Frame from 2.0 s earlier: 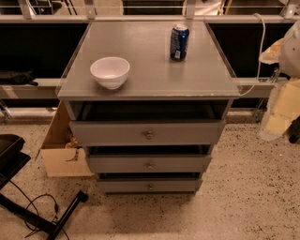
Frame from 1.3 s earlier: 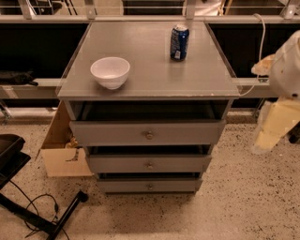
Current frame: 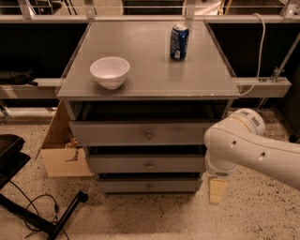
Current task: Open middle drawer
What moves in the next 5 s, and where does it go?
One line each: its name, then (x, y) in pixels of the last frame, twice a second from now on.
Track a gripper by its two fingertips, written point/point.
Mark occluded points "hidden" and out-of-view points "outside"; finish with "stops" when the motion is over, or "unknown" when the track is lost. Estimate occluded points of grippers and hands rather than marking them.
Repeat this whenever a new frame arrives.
robot gripper: (211, 148)/(214, 203) (211, 150)/(214, 203) (211, 151)/(214, 203) (205, 158)/(207, 206) (199, 160)/(201, 205) (193, 156)/(195, 198) (188, 153)/(189, 195) (184, 152)/(184, 192) (181, 152)/(181, 190) (179, 154)/(179, 182) (179, 159)/(180, 173)

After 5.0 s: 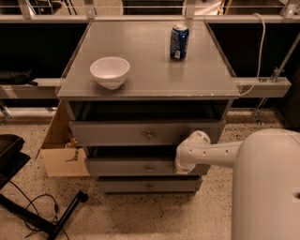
gray drawer with round knob: (149, 162) (149, 165) (149, 166) (149, 167) (149, 169) (149, 169) (149, 169) (149, 171) stops
robot gripper: (179, 159)/(180, 173) (180, 165)/(180, 174) (181, 168)/(181, 178) (182, 170)/(182, 180) (183, 172)/(183, 182) (183, 173)/(184, 183) (183, 173)/(184, 184) (184, 167)/(186, 193) (185, 162)/(186, 201) (184, 168)/(185, 197) (184, 180)/(185, 192)

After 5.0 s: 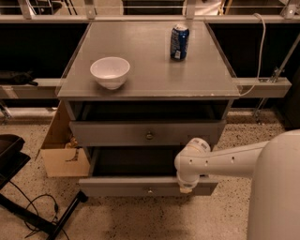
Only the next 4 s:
gray drawer with round knob: (149, 172) (149, 178) (149, 180) stops
robot gripper: (184, 180)/(185, 192) (184, 190)/(184, 199) (185, 196)/(185, 205) (186, 198)/(186, 207) stops

